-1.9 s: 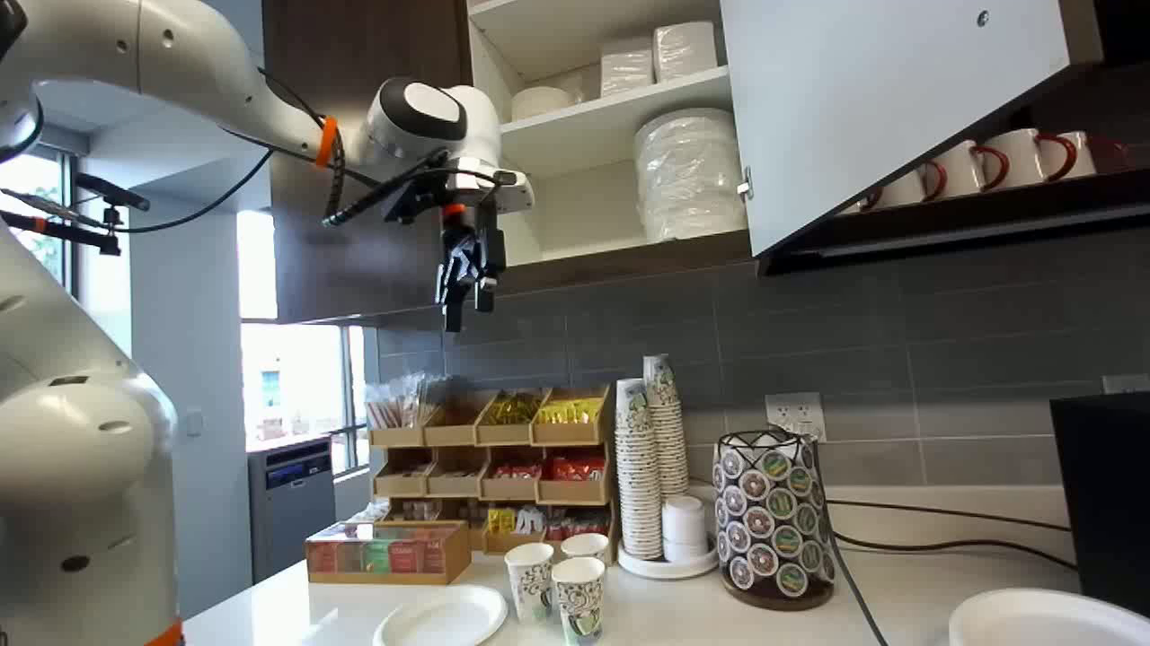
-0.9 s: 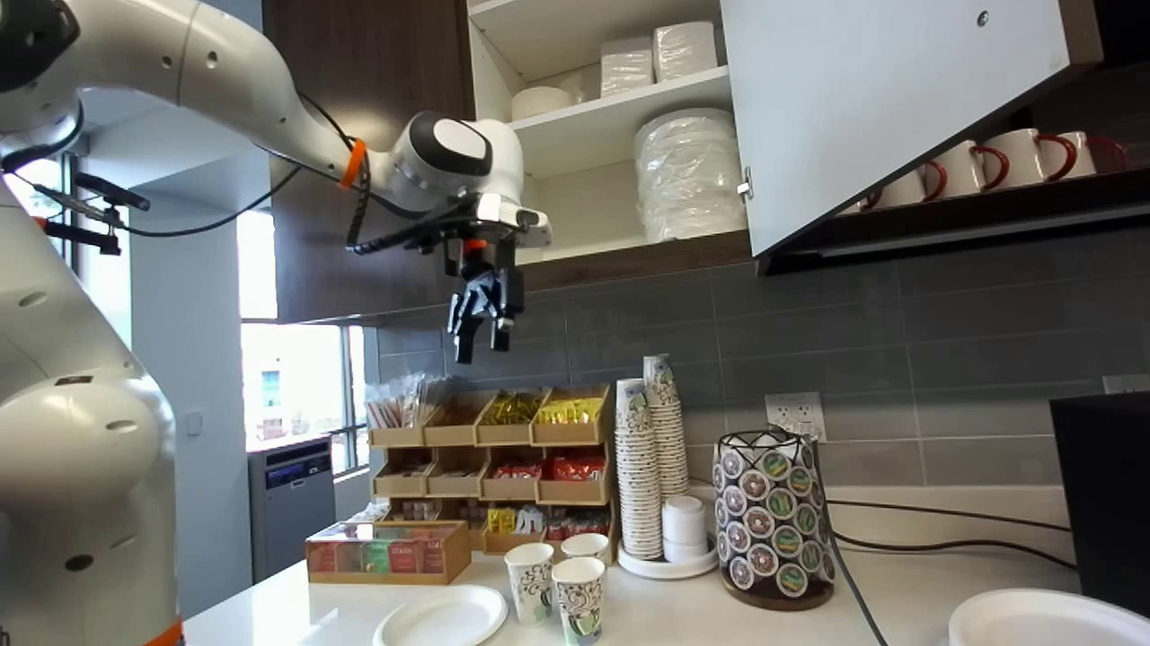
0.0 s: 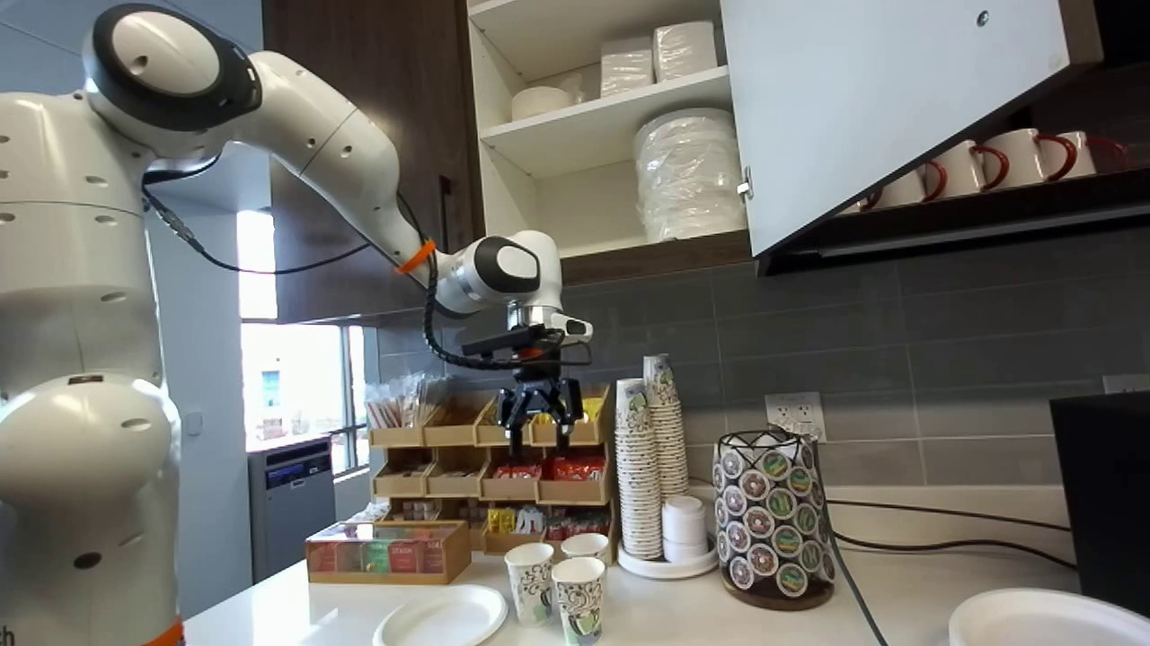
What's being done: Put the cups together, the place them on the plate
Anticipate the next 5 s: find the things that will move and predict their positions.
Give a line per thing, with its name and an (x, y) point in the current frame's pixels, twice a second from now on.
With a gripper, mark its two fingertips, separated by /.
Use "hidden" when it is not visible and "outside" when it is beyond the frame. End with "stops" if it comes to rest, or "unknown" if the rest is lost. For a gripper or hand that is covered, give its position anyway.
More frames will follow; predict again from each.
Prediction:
gripper: (564, 452)/(520, 455) (568, 457)/(522, 460) (571, 489)/(524, 492) (572, 493)/(524, 495) (572, 503)/(524, 505) (577, 542)/(530, 541) (588, 560)/(541, 559) (599, 564)/(552, 564) (606, 565)/(559, 566) stops

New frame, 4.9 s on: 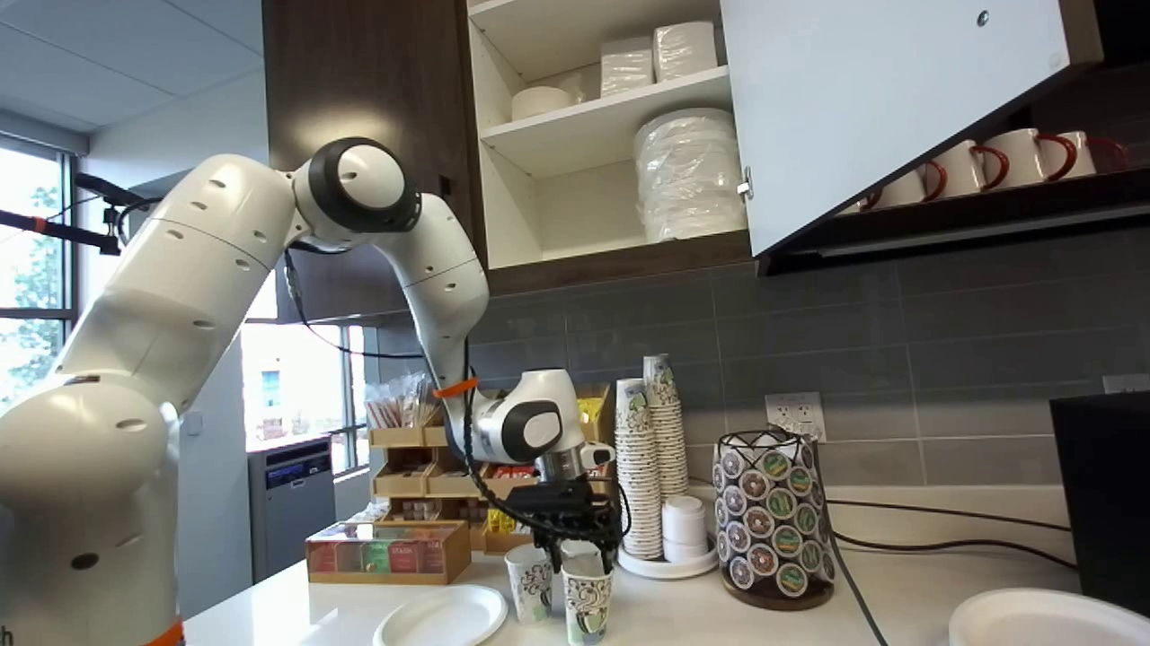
patterned paper cup: (588, 605) (591, 606) (600, 597) (609, 587) (595, 519) (531, 502) (521, 520) (522, 530) (526, 557) (525, 575) (525, 578)
gripper: (608, 570)/(561, 570) (602, 568)/(564, 568) (585, 579)/(574, 579) (592, 564)/(588, 564) (577, 496)/(574, 497) (514, 479)/(511, 480) (500, 502)/(498, 503) (506, 508)/(503, 509) (511, 534)/(508, 534) (511, 558)/(509, 558) (510, 558)/(508, 558)

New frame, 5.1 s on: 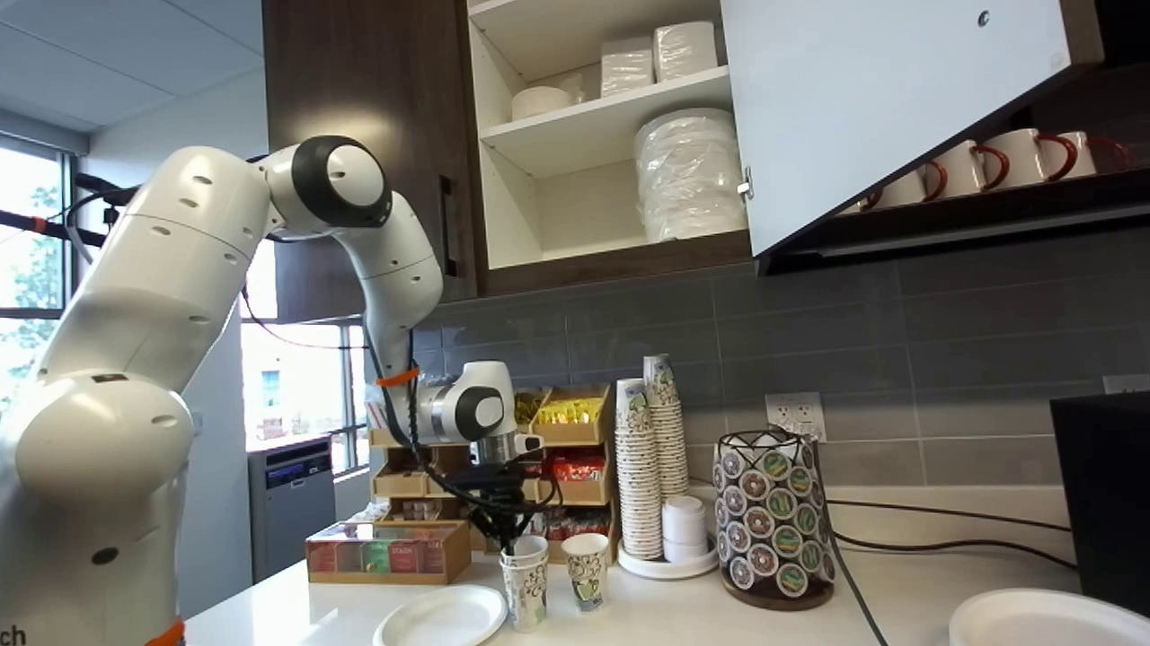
patterned paper cup: (525, 578) (540, 569) (544, 531) (548, 489) (565, 465) (572, 487) (570, 518) (570, 539) (570, 556) (568, 556) (565, 543)
patterned paper cup: (525, 590) (538, 582) (544, 543) (549, 502) (568, 478) (574, 499) (570, 530) (570, 551) (570, 567) (568, 567) (565, 554)
gripper: (510, 557)/(509, 558) (525, 549)/(523, 549) (528, 522)/(527, 522) (524, 478)/(522, 479) (553, 445)/(551, 445) (557, 471)/(555, 471) (555, 499)/(553, 499) (556, 530)/(554, 530) (555, 546)/(553, 546) stops

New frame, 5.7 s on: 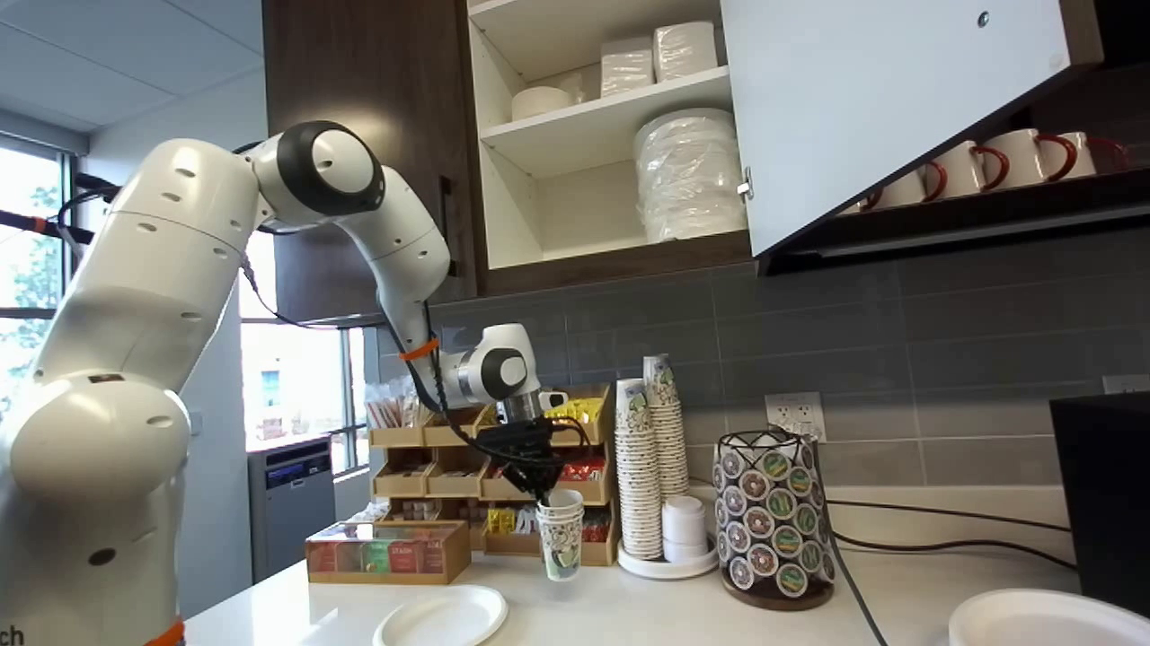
patterned paper cup: (561, 526) (503, 541) (462, 554) (448, 561) (451, 563) (450, 570) (440, 574) (435, 588) (431, 603) stops
patterned paper cup: (561, 537) (503, 552) (459, 565) (444, 571) (449, 573) (449, 580) (437, 585) (430, 597) (422, 609) stops
patterned paper cup: (561, 544) (502, 559) (457, 572) (441, 580) (448, 582) (447, 589) (435, 592) (426, 603) (416, 614) stops
gripper: (547, 509)/(545, 509) (491, 520)/(489, 520) (449, 533)/(447, 533) (430, 542)/(429, 543) (440, 543)/(438, 543) (439, 550)/(436, 551) (457, 541)/(425, 547) (468, 530)/(420, 540) (469, 529)/(420, 540) (466, 553)/(415, 557) (470, 576)/(420, 572)

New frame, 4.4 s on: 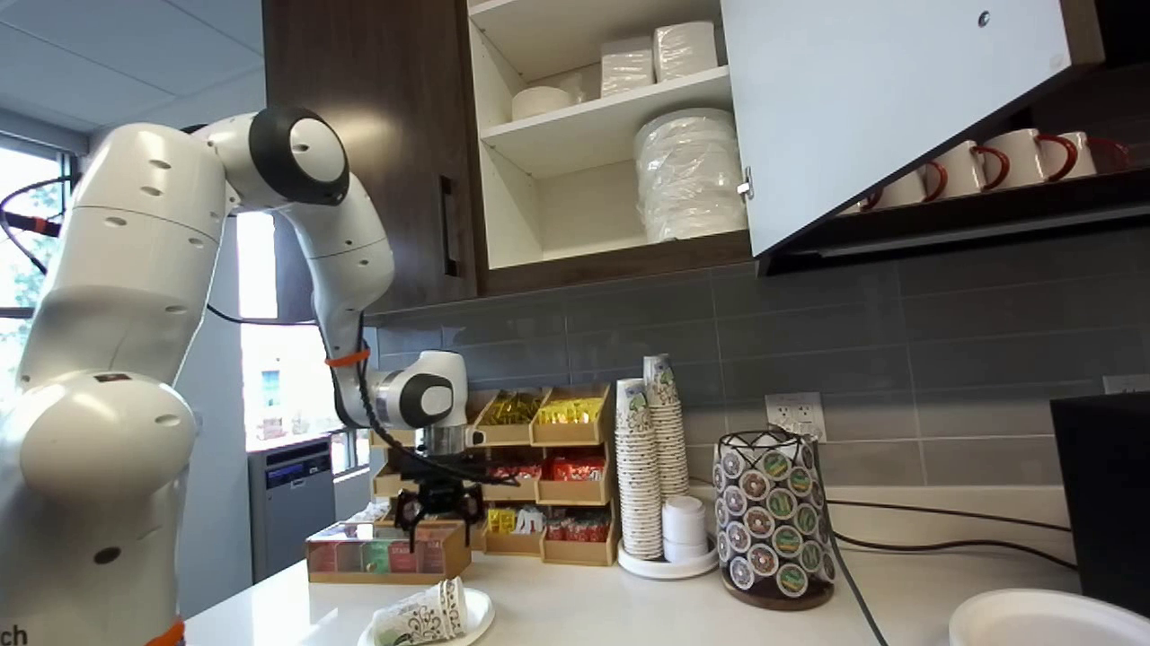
patterned paper cup: (428, 612) (429, 610) (429, 612) (428, 609) (455, 583) (473, 567) stops
patterned paper cup: (417, 617) (419, 616) (419, 617) (419, 615) (449, 590) (470, 576) (476, 577) stops
patterned paper cup: (410, 621) (411, 619) (411, 621) (411, 620) (445, 597) (469, 584) (475, 584) stops
white paper plate: (426, 624) (426, 624) (426, 624) (427, 623) (473, 608) (500, 599) stops
gripper: (466, 544)/(416, 551) (470, 572)/(420, 569) (468, 586)/(420, 577) (456, 590)/(435, 586) (454, 555)/(445, 555) (461, 529)/(457, 529) (472, 528)/(468, 529) (486, 520)/(456, 527) (501, 487)/(455, 495) (497, 457)/(450, 461) (489, 445)/(441, 446)

